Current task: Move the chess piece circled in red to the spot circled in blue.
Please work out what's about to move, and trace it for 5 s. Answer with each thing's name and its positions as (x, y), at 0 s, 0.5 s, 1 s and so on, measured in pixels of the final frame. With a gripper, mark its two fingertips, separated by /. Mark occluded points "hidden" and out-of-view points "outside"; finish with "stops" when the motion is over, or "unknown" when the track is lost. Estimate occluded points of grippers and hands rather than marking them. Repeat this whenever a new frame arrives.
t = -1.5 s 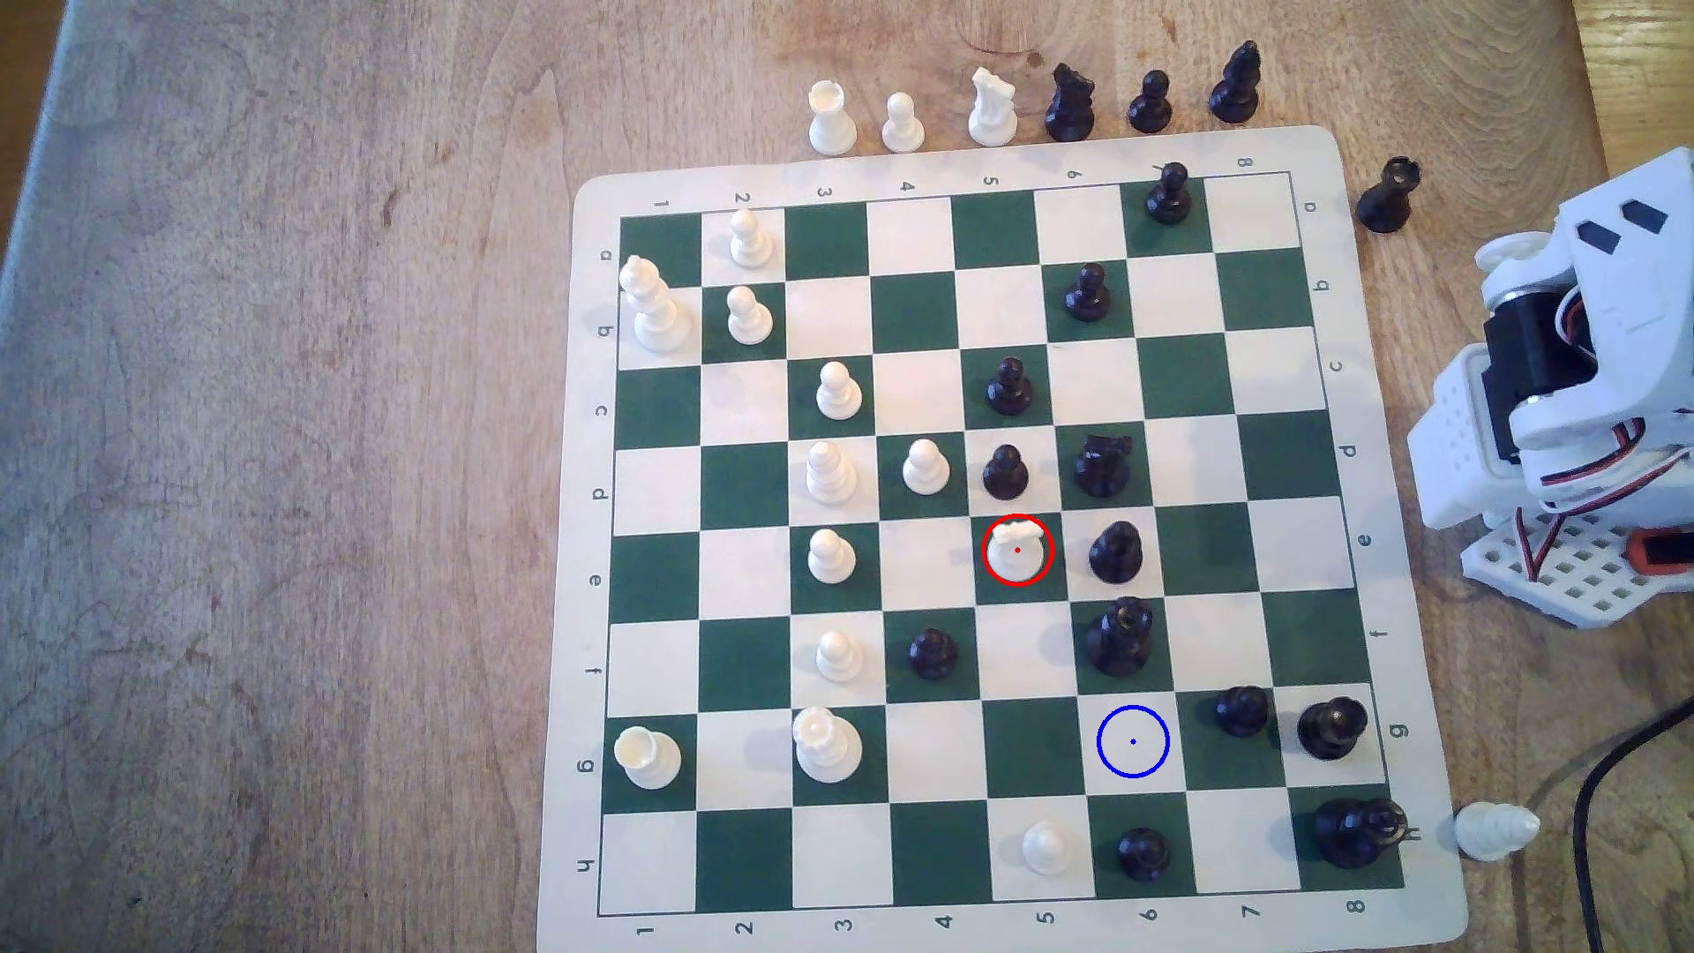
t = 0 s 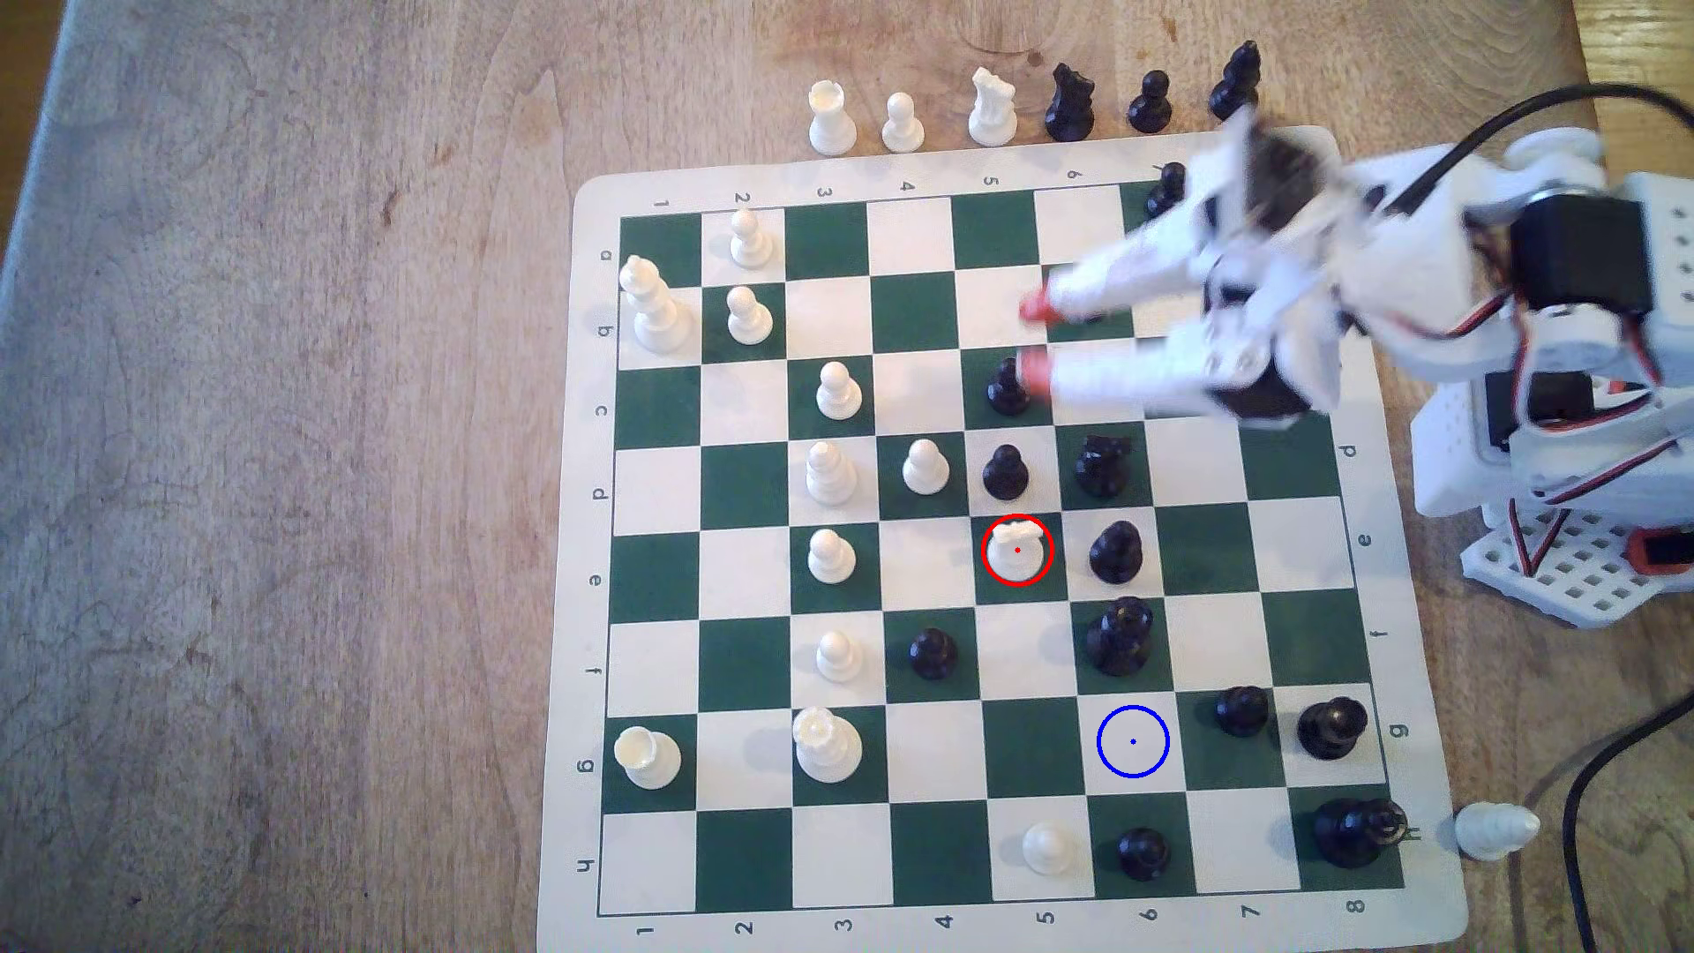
white chess knight: (1016, 548) (1016, 548) (1016, 548) (1016, 548) (1010, 541) (994, 525) (1044, 576) (1102, 688) hidden hidden hidden
gripper: (1028, 377)/(1027, 349) (1071, 485)/(1060, 446) (1053, 539)/(1042, 505) (1033, 555)/(1023, 522) (1012, 571)/(1004, 548) (999, 564)/(996, 557) (1082, 610)/(1078, 601) (1151, 749)/(1145, 741) (1165, 779)/(1160, 772) (1157, 777)/(1152, 770) (1151, 774)/(1146, 768)

